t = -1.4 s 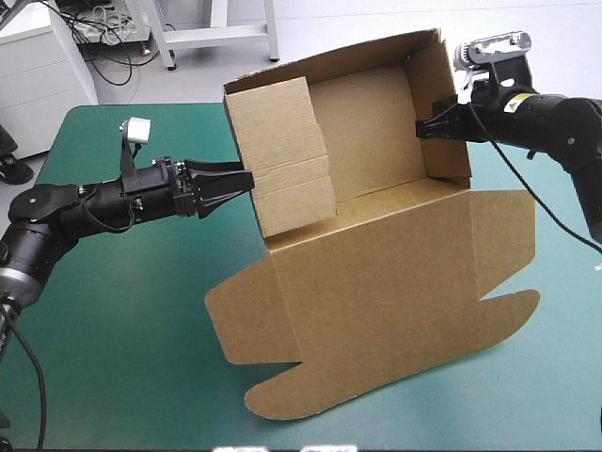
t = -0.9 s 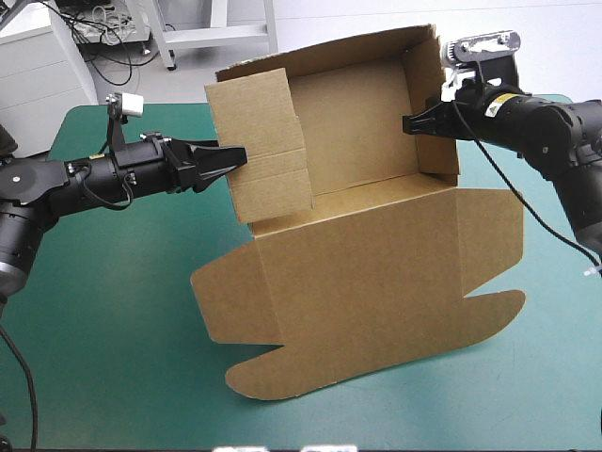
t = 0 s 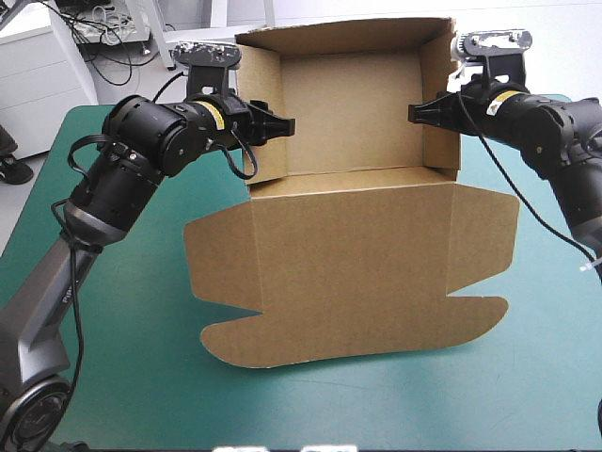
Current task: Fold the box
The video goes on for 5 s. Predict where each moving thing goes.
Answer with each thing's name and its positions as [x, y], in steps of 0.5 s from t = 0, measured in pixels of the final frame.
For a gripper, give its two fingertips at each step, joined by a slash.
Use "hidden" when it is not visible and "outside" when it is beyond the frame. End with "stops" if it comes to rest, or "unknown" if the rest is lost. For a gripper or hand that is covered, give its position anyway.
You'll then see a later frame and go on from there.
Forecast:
brown cardboard box: [350, 203] [352, 245] [354, 286] [353, 298] [351, 304] [349, 310] stops
left gripper: [271, 133]/[260, 133] [273, 163]/[263, 162] [276, 192]/[266, 190] [281, 202]/[271, 200] [287, 208]/[277, 205] [293, 214]/[283, 210] [272, 224]/[264, 223] [246, 236]/[239, 238] [219, 249]/[214, 254] [196, 297]/[190, 304] [173, 344]/[166, 354]
right gripper: [435, 119]/[446, 119] [431, 152]/[442, 152] [428, 185]/[438, 185] [419, 200]/[430, 198] [409, 211]/[420, 206] [400, 221]/[411, 214] [403, 215]/[414, 209] [408, 205]/[421, 202] [414, 195]/[427, 195] [416, 204]/[427, 203] [419, 213]/[428, 211]

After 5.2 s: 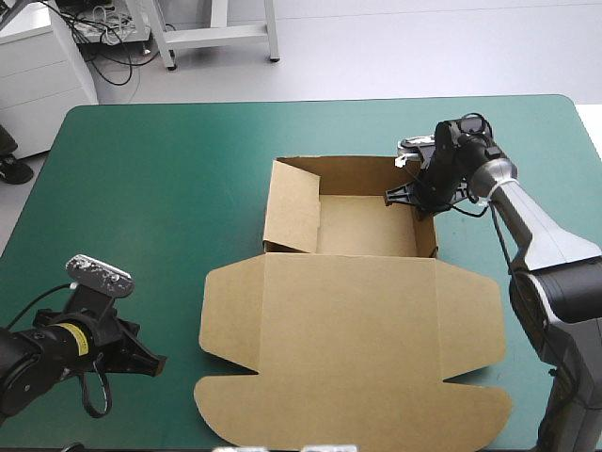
brown cardboard box: [352, 314] [420, 285] [509, 252] [512, 255] [516, 258] stops
left gripper: [165, 361]/[158, 372] [154, 354]/[148, 367] [148, 350]/[142, 363] [147, 350]/[142, 363] [147, 350]/[141, 363] [147, 349]/[141, 363] [149, 346]/[143, 360] [152, 347]/[147, 361] [156, 351]/[150, 364] [169, 362]/[163, 376] [179, 388]/[173, 399]
right gripper: [420, 217]/[428, 214] [447, 166]/[456, 163] [589, 163]/[599, 163] outside outside outside [468, 89]/[469, 97] [455, 150]/[458, 159] [435, 243]/[440, 253] [457, 370]/[463, 384] [460, 418]/[467, 434]

